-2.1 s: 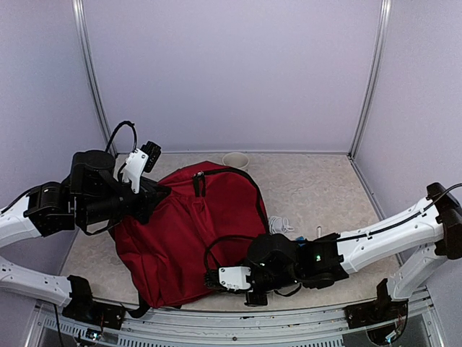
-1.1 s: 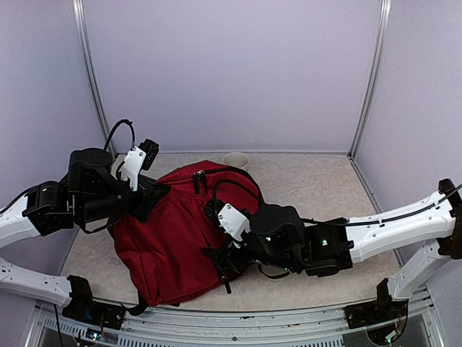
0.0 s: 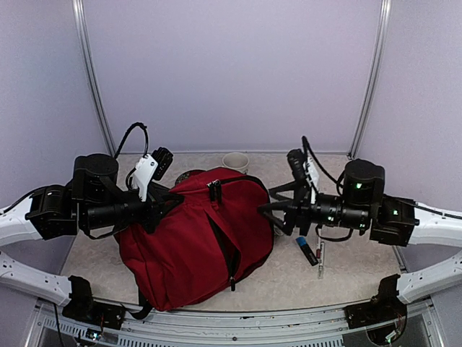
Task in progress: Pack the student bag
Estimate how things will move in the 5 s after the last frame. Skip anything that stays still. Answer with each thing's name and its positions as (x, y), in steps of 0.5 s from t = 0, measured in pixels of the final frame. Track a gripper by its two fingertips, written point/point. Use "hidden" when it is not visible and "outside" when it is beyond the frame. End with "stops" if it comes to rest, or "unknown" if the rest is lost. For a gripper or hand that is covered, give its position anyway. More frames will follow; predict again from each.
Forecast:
coiled white charging cable: (280, 226) (280, 226) (280, 226) (278, 221) (270, 204) (245, 231) (232, 244) (217, 258) (207, 260) (209, 253) (216, 270)
robot's right gripper: (258, 209)/(270, 193) (279, 211)/(302, 204) (272, 229)/(289, 218) (271, 231)/(280, 222) (276, 204)/(289, 194) (240, 254)/(241, 235) (227, 254)/(228, 233) (205, 274)/(203, 251) (199, 266)/(196, 244) (194, 267)/(190, 238) (199, 267)/(197, 230)

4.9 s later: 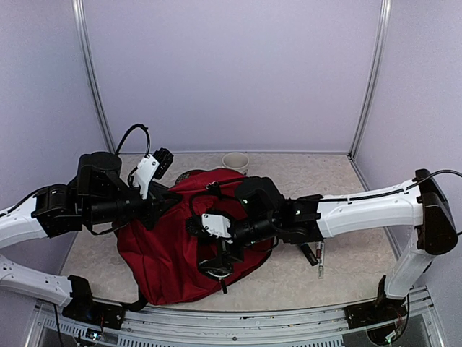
black highlighter with blue cap: (307, 251) (307, 251) hidden hidden hidden (307, 251) (307, 251) (307, 251) (307, 251) (303, 253) (271, 251)
robot's right gripper: (198, 267)/(195, 230) (225, 260)/(225, 230) (234, 277)/(238, 268) (233, 277)/(234, 275) (230, 276)/(230, 276) (211, 267)/(211, 267) (220, 250)/(223, 237) (282, 214)/(300, 208) (296, 255)/(313, 248) (298, 252)/(304, 249) (274, 218)/(278, 214)

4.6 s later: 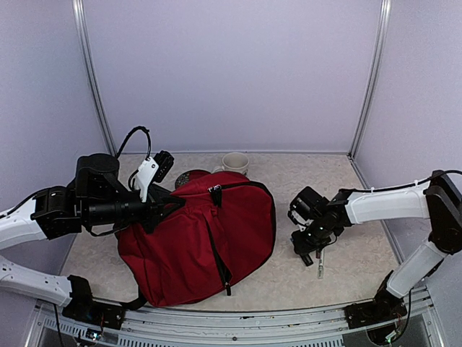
black highlighter with blue cap: (302, 252) (262, 251) (227, 248) (206, 245) (200, 252) hidden hidden hidden hidden hidden hidden
white marker with red cap: (318, 243) hidden hidden hidden hidden hidden (318, 243) (318, 243) (317, 242) (307, 239) (290, 236)
robot's right gripper: (297, 250)/(303, 247) (263, 231)/(266, 226) (219, 255)/(221, 249) (199, 253)/(200, 247) (204, 268)/(205, 262) (192, 268)/(195, 258) (233, 219)/(243, 210) (315, 238)/(327, 238) (314, 238)/(321, 238) (297, 233)/(299, 233) (284, 237)/(291, 236)

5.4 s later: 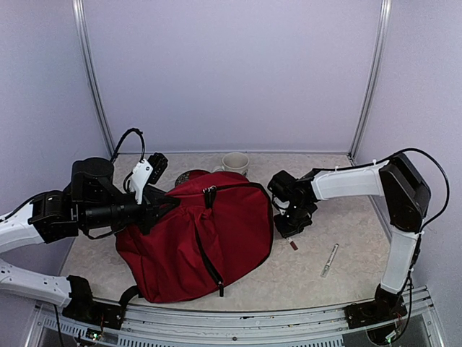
white marker with red cap: (287, 236) (279, 212) (231, 236) (211, 250) hidden hidden hidden hidden hidden hidden hidden
white pen with green end and clear cap: (330, 260) (330, 260) (330, 260) (330, 260) (330, 260) (330, 260) (330, 260) (326, 261) (313, 257) (244, 247) (208, 254)
robot's right gripper: (286, 236)/(288, 235) (288, 216)/(289, 216) (228, 239)/(228, 238) (200, 254)/(200, 253) (195, 257)/(197, 250) (234, 233)/(250, 220) (315, 256)/(345, 253) (321, 254)/(335, 256) (312, 246)/(313, 246) (236, 240)/(236, 239) (196, 247)/(196, 246)

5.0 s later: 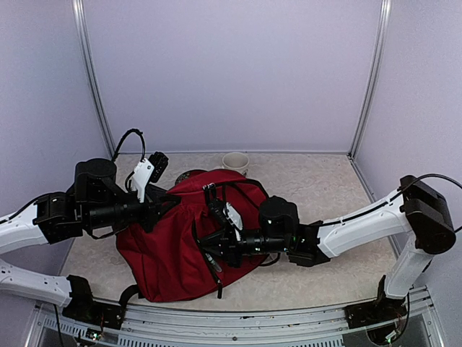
red backpack: (194, 236) (193, 235) (193, 233) (193, 232) (193, 232) (195, 230) (211, 233) (212, 231) stops
robot's left gripper: (179, 198)/(179, 199) (178, 198)/(178, 198) (176, 196)/(176, 196) (174, 190)/(174, 191) (173, 190)/(174, 190) (151, 167)/(177, 172) (152, 148)/(179, 150) (152, 165)/(176, 172) (160, 207)/(178, 208) (160, 183)/(183, 184) (157, 215)/(180, 218)
robot's right gripper: (197, 247)/(198, 246) (180, 247)/(182, 241) (202, 256)/(212, 234) (255, 246)/(277, 235) (250, 244)/(260, 239) (261, 246)/(261, 246) (281, 249)/(294, 251) (247, 241)/(256, 232) (234, 227)/(240, 222) (225, 246)/(228, 231) (217, 287)/(206, 270)

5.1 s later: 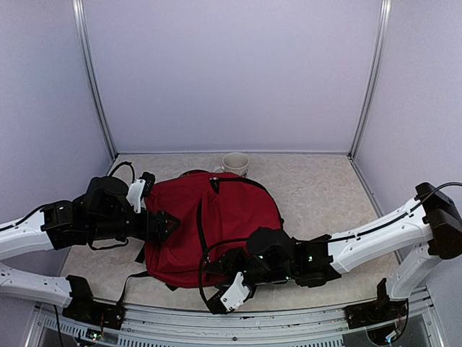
red backpack: (212, 228) (212, 228) (213, 225) (213, 223) (212, 222) (213, 219) (213, 219) (213, 220) (214, 221) (213, 225) (213, 227)
robot's left gripper: (157, 219)/(180, 223) (155, 230)/(178, 233) (154, 224)/(172, 227) (174, 246)/(194, 264) (184, 244)/(205, 274) (203, 252)/(206, 257) (208, 262)/(208, 262) (210, 262)/(210, 263) (218, 261)/(218, 262) (251, 195)/(274, 228) (122, 155)/(149, 146)
robot's right gripper: (215, 286)/(205, 269) (202, 270)/(202, 270) (195, 239)/(195, 239) (197, 215)/(197, 215) (197, 211)/(197, 211) (196, 205)/(196, 205) (200, 165)/(200, 165) (206, 166)/(207, 166) (252, 142)/(273, 134) (344, 176)/(366, 180) (355, 197)/(377, 204)

